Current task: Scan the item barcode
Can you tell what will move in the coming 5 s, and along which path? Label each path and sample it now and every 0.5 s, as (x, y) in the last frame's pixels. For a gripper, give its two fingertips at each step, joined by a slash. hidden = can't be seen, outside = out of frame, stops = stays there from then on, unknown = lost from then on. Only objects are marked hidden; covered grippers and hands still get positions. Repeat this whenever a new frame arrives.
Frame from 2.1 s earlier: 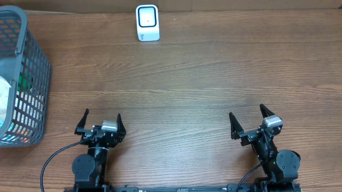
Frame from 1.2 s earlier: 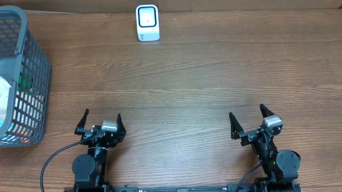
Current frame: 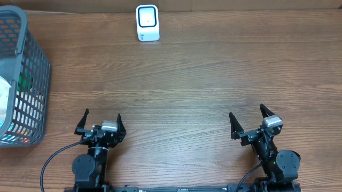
robot's left gripper: (88, 109)/(117, 114) (88, 109)/(117, 114) (88, 109)/(117, 114) (88, 109)/(117, 114) (88, 109)/(117, 114) (91, 108)/(120, 114) (93, 103)/(124, 113) (98, 75)/(129, 92) (106, 53)/(134, 68) (68, 44)/(102, 43) outside

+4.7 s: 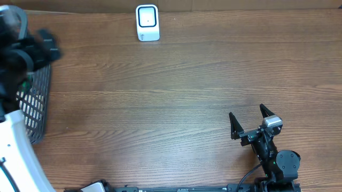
green-lidded jar: (25, 84) (25, 84) (25, 84) (25, 84) (25, 85) (25, 86) (25, 86) (25, 86) (26, 86) (27, 86) (21, 73)
robot's left gripper: (18, 56)/(51, 39) outside outside outside/(2, 117) (1, 144)/(10, 126) (4, 142)/(9, 132) (1, 126)/(7, 111) outside/(1, 81) (10, 83)/(33, 69) (16, 88)/(35, 76) (22, 88)/(36, 80)

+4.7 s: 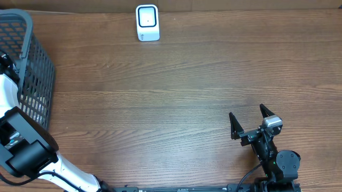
green-lidded jar: (28, 85) (17, 65) (6, 44) (32, 30) (104, 36) (141, 64) (164, 81) (171, 86) (170, 87) stops
robot's left gripper: (20, 88)/(35, 79) (19, 86)/(33, 77) outside (15, 21)/(34, 12) (97, 19)/(116, 18) (136, 55)/(153, 55) (161, 69)/(176, 70) (163, 76)/(177, 77) (159, 80)/(177, 81) (158, 53)/(184, 56) (77, 24)/(111, 17)

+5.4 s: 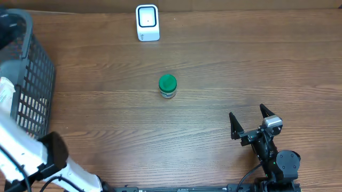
robot's left gripper: outside/(7, 23) outside outside/(9, 102) (1, 139)/(13, 120) (5, 144)/(17, 127) (5, 138)/(13, 126) (6, 118)/(15, 103) (3, 103)/(20, 86) (14, 109)/(31, 92) (19, 105)/(24, 100) (16, 90)/(16, 90)

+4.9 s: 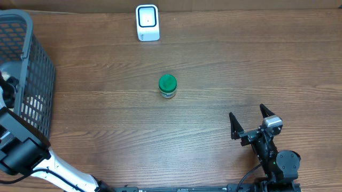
cream plastic pouch: (17, 100) (17, 100) (17, 101) (17, 101) (13, 89) (14, 98) (16, 107) (16, 107) (17, 105) (17, 104) (15, 100)
robot's left gripper: (20, 96)/(21, 95) (14, 93)/(24, 82) (19, 112)/(34, 94) (27, 105)/(27, 105) (4, 83)/(4, 83) outside outside (9, 102)/(26, 79) (25, 112)/(41, 91) (28, 111)/(35, 104) (27, 105)/(27, 105)

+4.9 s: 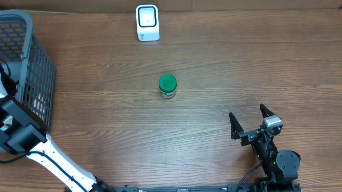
cream plastic pouch: (17, 103) (10, 91) (2, 79) (26, 46) (82, 55) (115, 82) (124, 90) stops
robot's left gripper: (31, 108)/(31, 108) outside outside outside (92, 43)/(92, 43) (120, 78)/(120, 78) (122, 84)/(129, 85) (106, 58)/(130, 59) outside/(22, 50) outside outside/(6, 107)

